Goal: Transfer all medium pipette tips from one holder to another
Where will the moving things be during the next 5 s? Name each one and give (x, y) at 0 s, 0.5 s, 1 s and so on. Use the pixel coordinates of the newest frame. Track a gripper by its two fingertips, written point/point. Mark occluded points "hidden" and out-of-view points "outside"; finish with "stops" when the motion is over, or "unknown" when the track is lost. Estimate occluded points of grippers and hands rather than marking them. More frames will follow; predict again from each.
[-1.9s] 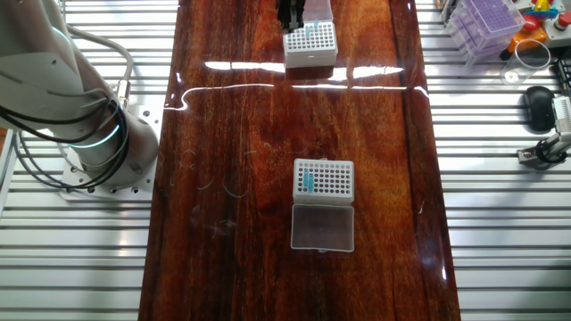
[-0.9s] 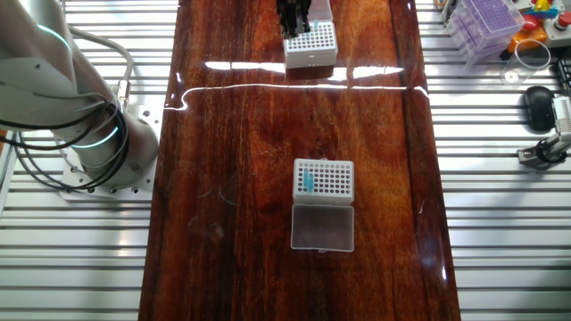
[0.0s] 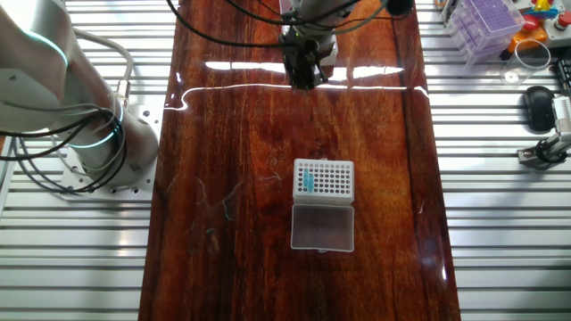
blue pipette tip: (297, 94) (297, 96) (309, 124) (315, 140) (320, 151) (326, 171) (326, 179) (322, 184) (317, 188) stops
gripper: (294, 85)/(295, 86) (295, 89)/(296, 90) (305, 111)/(306, 112) (318, 136)/(319, 137) (320, 141)/(321, 142) (332, 166)/(333, 168) (332, 176)/(333, 178) (322, 183)/(323, 184) (319, 184)/(320, 186) stops

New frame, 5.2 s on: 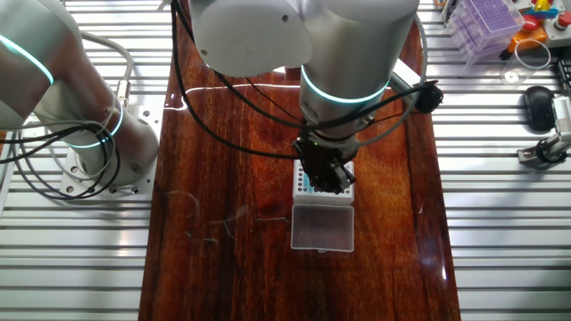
gripper: (317, 185)/(318, 187) (317, 186)/(318, 188) (315, 182)/(321, 188) (324, 162)/(326, 164) (326, 113)/(326, 113) (325, 75)/(325, 75) (325, 74)/(325, 74) (325, 74)/(325, 74) (321, 63)/(321, 63) (307, 27)/(311, 34) (304, 18)/(306, 25)

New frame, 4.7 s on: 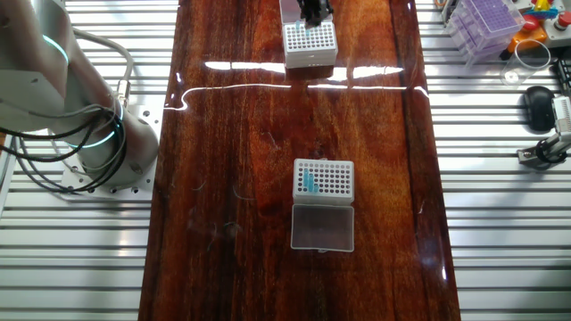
blue pipette tip: (308, 33) (308, 33) (308, 33) (308, 33) (307, 32) (305, 27) (304, 29) (306, 52) (308, 75) (309, 88) (311, 95)
gripper: (304, 18)/(307, 25) (304, 22)/(307, 29) (305, 26)/(307, 33) (306, 29)/(308, 34) (306, 29)/(307, 30) (304, 17)/(304, 19) (304, 18)/(305, 20) (308, 51)/(309, 53) (309, 74)/(310, 75) (310, 73)/(311, 75) (314, 100)/(316, 102)

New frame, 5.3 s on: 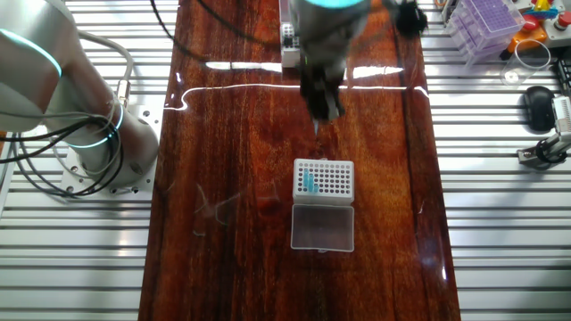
blue pipette tip: (316, 128) (320, 153) (318, 170) (314, 172) stops
gripper: (316, 119)/(317, 121) (320, 145)/(322, 148) (317, 158)/(319, 160) (314, 160)/(315, 163) (312, 162)/(313, 164) (311, 163)/(313, 165) (312, 164)/(313, 167) (310, 163)/(314, 169) (313, 144)/(318, 152) (312, 95)/(316, 103) (310, 78)/(314, 85)

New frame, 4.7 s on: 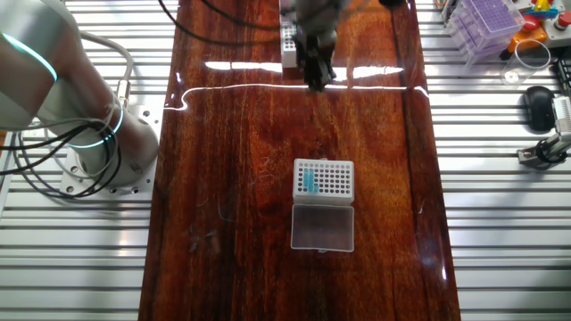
blue pipette tip: hidden hidden hidden (295, 26) (295, 26) (295, 26) (295, 26) (295, 26) (296, 26) (296, 21) (294, 14)
gripper: (309, 81)/(313, 88) (309, 78)/(313, 85) (297, 55)/(302, 61) (287, 22)/(292, 28) (287, 18)/(290, 24) (290, 21)/(294, 27) (292, 20)/(295, 26) (292, 22)/(295, 28) (294, 22)/(297, 28) (296, 19)/(297, 20) outside/(294, 0)

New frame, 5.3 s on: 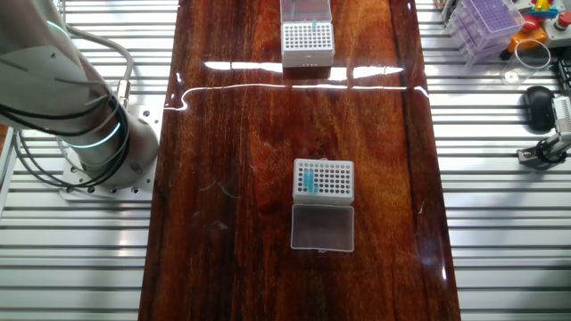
blue pipette tip: (293, 9) (297, 51) (296, 55) (299, 70) (308, 110) (319, 141) (330, 167) (329, 173) (324, 175) (319, 177) (317, 178)
gripper: (295, 5)/(296, 7) (297, 38)/(299, 40) (296, 43)/(298, 45) (300, 61)/(302, 63) (310, 102)/(312, 104) (319, 115)/(320, 117) (336, 157)/(337, 159) (332, 172)/(334, 174) (328, 170)/(330, 172) (324, 169)/(326, 171) (320, 169)/(321, 172)

